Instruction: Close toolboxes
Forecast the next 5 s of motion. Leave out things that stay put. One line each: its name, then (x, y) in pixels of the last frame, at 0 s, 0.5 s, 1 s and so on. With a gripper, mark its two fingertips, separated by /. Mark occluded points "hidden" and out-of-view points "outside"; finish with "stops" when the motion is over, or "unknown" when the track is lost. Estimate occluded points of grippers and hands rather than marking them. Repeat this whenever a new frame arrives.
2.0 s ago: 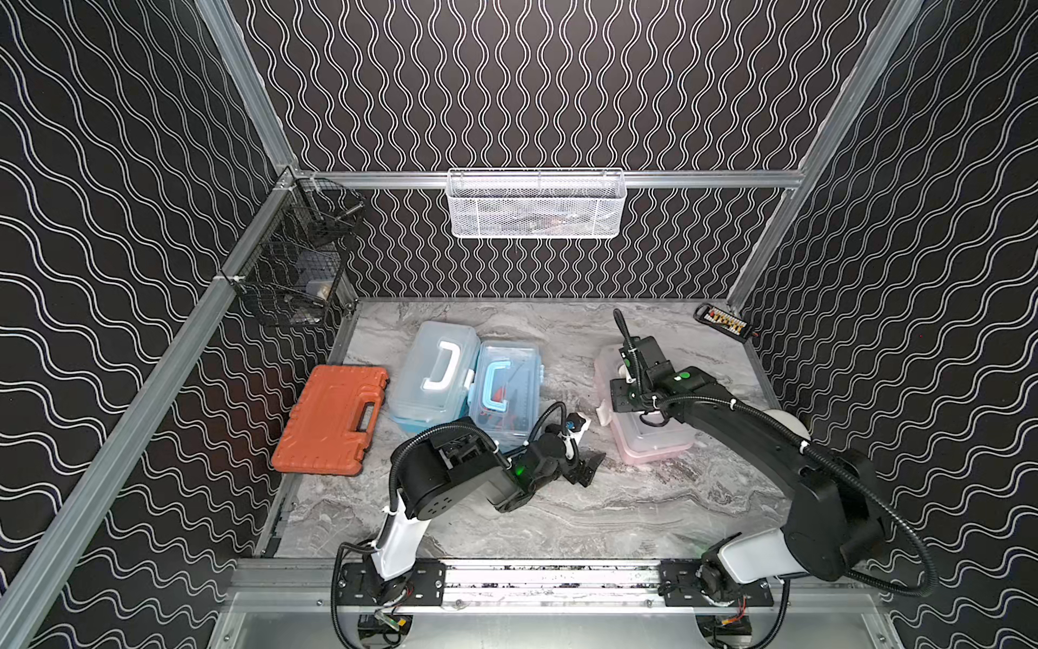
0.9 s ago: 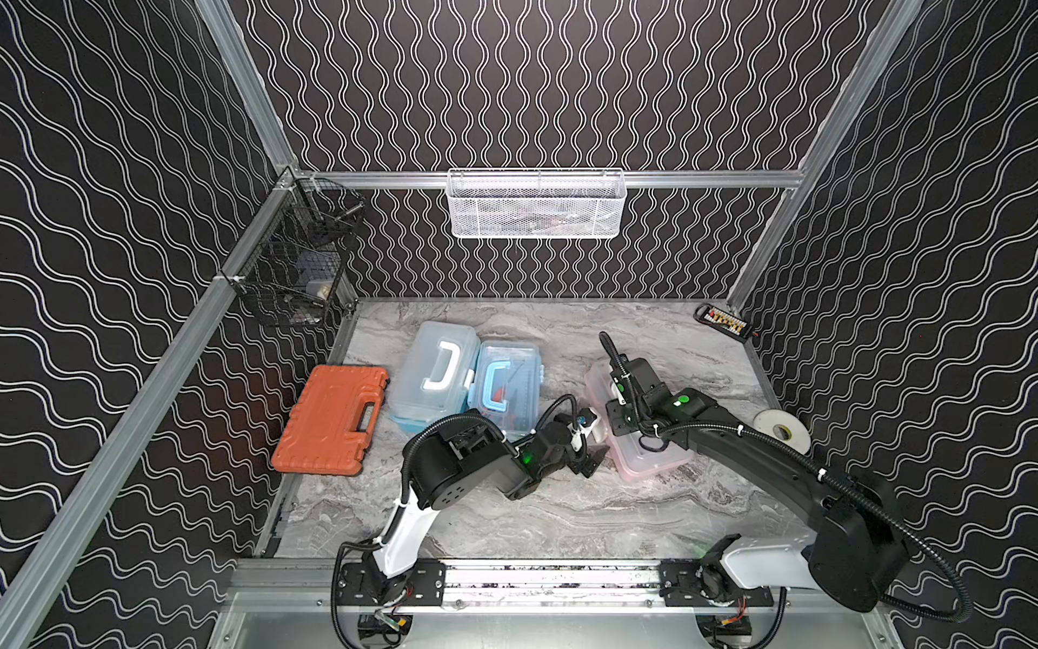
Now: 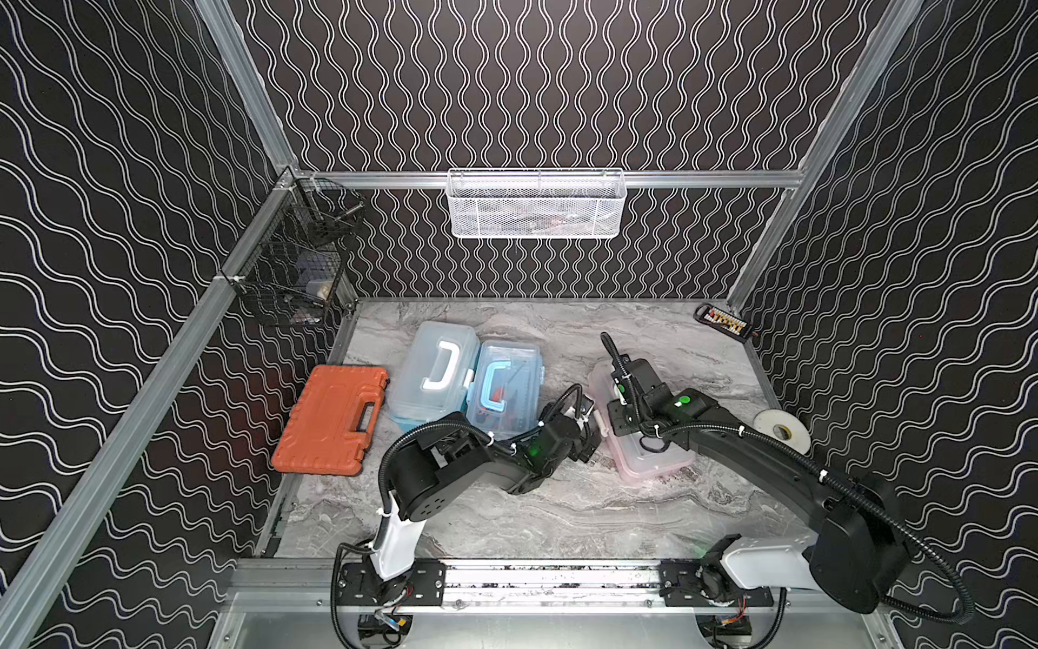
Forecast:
robot's right gripper: (613, 414)/(628, 410) (612, 412)/(628, 409) (611, 413)/(627, 410) (610, 413)/(627, 410) (608, 412)/(625, 410) (599, 410)/(629, 406) (596, 409)/(626, 405) (602, 403)/(622, 401) (605, 396)/(617, 395) (604, 394)/(614, 393) (592, 394)/(616, 393)

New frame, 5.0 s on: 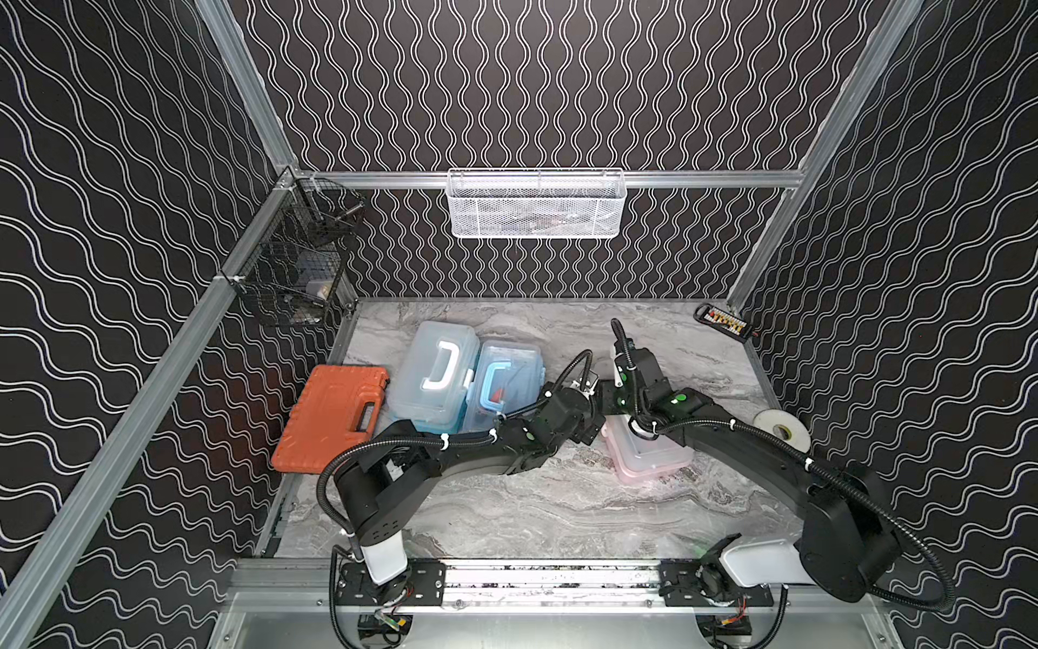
robot's left gripper: (562, 388)/(598, 411) (559, 384)/(595, 408) (542, 369)/(582, 393) (447, 368)/(493, 377) (387, 405)/(431, 399) (388, 383)/(431, 375) (393, 370)/(434, 366) (400, 361)/(441, 360) (407, 359)/(448, 360) (404, 362)/(445, 361) (398, 364)/(440, 360)
robot's right gripper: (592, 394)/(616, 393) (598, 397)/(626, 395) (624, 371)/(664, 374) (679, 373)/(720, 390) (709, 395)/(749, 417) (697, 393)/(734, 412) (684, 387)/(719, 401) (673, 385)/(709, 396) stops

